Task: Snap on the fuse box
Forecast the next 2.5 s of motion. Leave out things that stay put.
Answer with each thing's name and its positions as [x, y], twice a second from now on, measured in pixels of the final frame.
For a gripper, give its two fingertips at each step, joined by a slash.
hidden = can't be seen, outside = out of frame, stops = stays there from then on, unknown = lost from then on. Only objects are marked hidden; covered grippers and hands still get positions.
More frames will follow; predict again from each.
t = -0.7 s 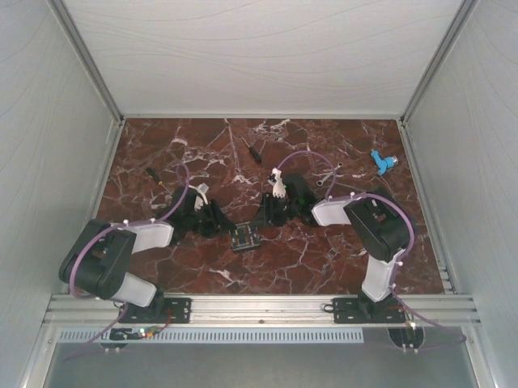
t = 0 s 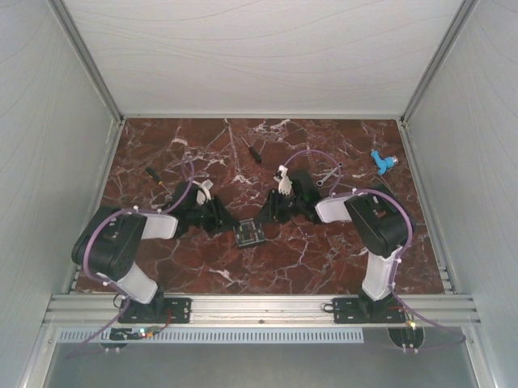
robot's left gripper: [235, 228]/[240, 225] [247, 215]/[258, 211] [200, 190]/[220, 182] [146, 205]/[170, 192] [152, 195]/[178, 189] [160, 184]/[186, 183]
robot's right gripper: [255, 222]/[259, 223] [266, 233]/[272, 234] [307, 198]/[330, 201] [348, 196]/[374, 203] [344, 188]/[371, 192] [343, 186]/[370, 190]

